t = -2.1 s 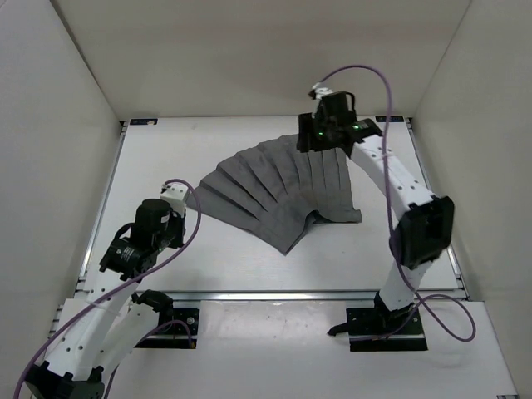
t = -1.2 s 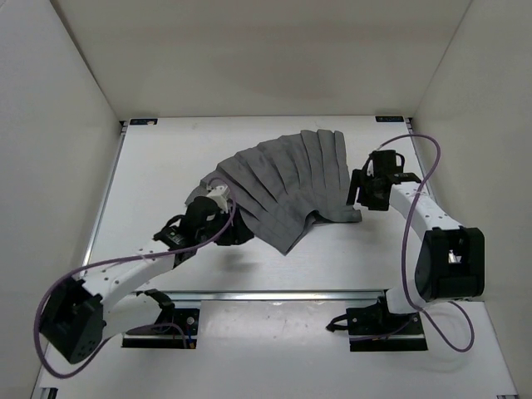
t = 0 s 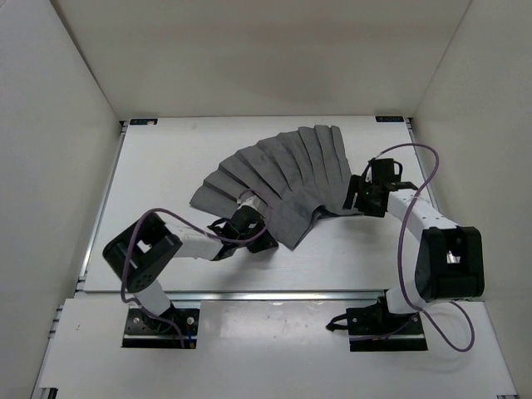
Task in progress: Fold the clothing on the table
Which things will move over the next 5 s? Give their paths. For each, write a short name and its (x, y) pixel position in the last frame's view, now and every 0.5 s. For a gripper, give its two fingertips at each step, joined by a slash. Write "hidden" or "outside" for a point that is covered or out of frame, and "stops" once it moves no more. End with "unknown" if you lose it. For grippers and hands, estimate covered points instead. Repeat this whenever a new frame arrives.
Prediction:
gray pleated skirt: (283, 183) (283, 183) (283, 183) (282, 183) (280, 182) (270, 191) (265, 193) (262, 195) (260, 193) (254, 191) (255, 193)
robot's left gripper: (276, 243)/(276, 243) (247, 246)/(256, 243) (274, 250)/(284, 240) (296, 249)/(302, 240) (282, 247)/(282, 247) (249, 250)/(249, 250) (242, 255)/(242, 255) (234, 253)/(234, 253) (238, 256)/(238, 256) stops
robot's right gripper: (344, 207)/(361, 212) (340, 212)/(358, 216) (344, 203)/(362, 209) (342, 201)/(361, 207) (339, 201)/(360, 208) (334, 217)/(351, 222) (330, 231)/(330, 231) (326, 230)/(338, 234) (328, 236)/(337, 239) (323, 232)/(323, 232) (325, 232)/(332, 234)

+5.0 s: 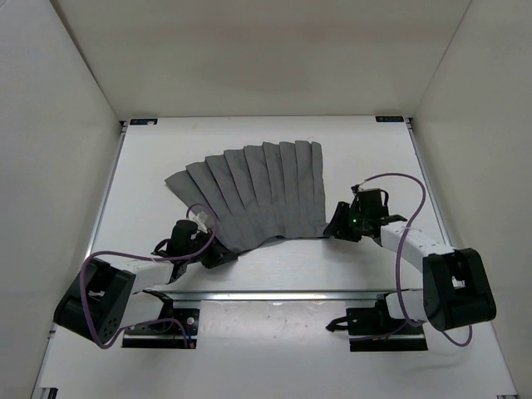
gray pleated skirt: (255, 193) (255, 193) (251, 190) (250, 191) (265, 198) (267, 199) (267, 199) (264, 198) (252, 195) (245, 195) (247, 195)
robot's left gripper: (236, 257)/(236, 257) (235, 257)/(235, 257) (235, 257)/(235, 257) (233, 257)/(233, 257) (232, 258)/(234, 257) (230, 244)/(236, 240) (228, 251)/(235, 247) (229, 257)/(229, 257) (231, 253)/(231, 253) (230, 253)/(230, 253) (223, 253)/(233, 248)
robot's right gripper: (325, 232)/(333, 235) (321, 228)/(331, 230) (317, 227)/(325, 227) (318, 225)/(320, 225) (336, 232)/(338, 233) (336, 235)/(338, 235) (336, 235)/(338, 235) (335, 235)/(337, 235) (303, 192)/(305, 191) (257, 218)/(258, 217) (284, 204)/(286, 203)

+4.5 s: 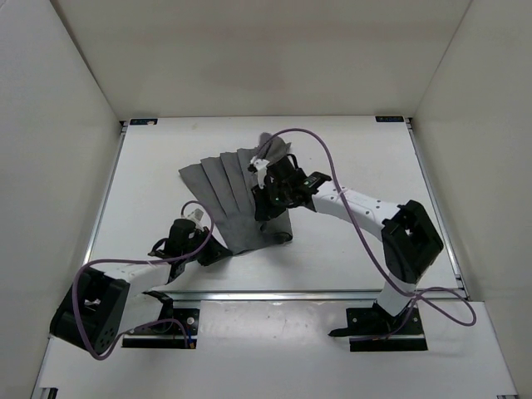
gray pleated skirt: (245, 195) (247, 195) (249, 194) (258, 173) (261, 139) (264, 160) (267, 187) (270, 201) stops
robot's left gripper: (230, 253)/(230, 253) (223, 253)/(233, 248) (234, 246)/(234, 246) (218, 194)/(218, 194) (203, 123)/(203, 123) (217, 245)/(217, 245) (217, 219)/(217, 219) (215, 186)/(220, 180) (208, 171)/(217, 161) (206, 229)/(218, 221) (206, 225)/(218, 218)
robot's right gripper: (257, 218)/(259, 217) (284, 204)/(286, 203) (300, 205)/(302, 204) (323, 165)/(325, 165) (328, 111)/(330, 110) (331, 230)/(333, 230) (342, 211)/(344, 211) (321, 172)/(323, 173) (328, 163)/(340, 166) (335, 216)/(346, 222) (335, 212)/(336, 213)

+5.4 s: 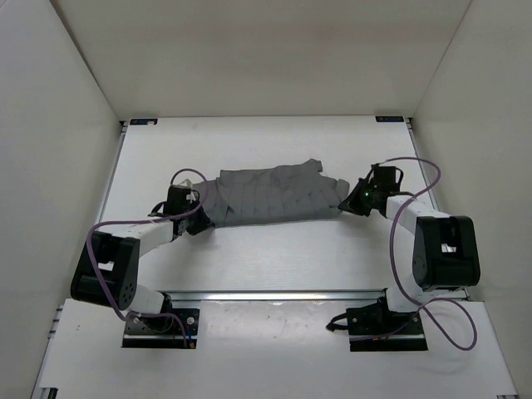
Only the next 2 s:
gray pleated skirt: (270, 196) (249, 200) (231, 203) stops
robot's right gripper: (339, 206)/(339, 206) (250, 169)/(250, 169) (224, 229)/(224, 229) (218, 210)/(218, 210) (215, 216)/(217, 215)

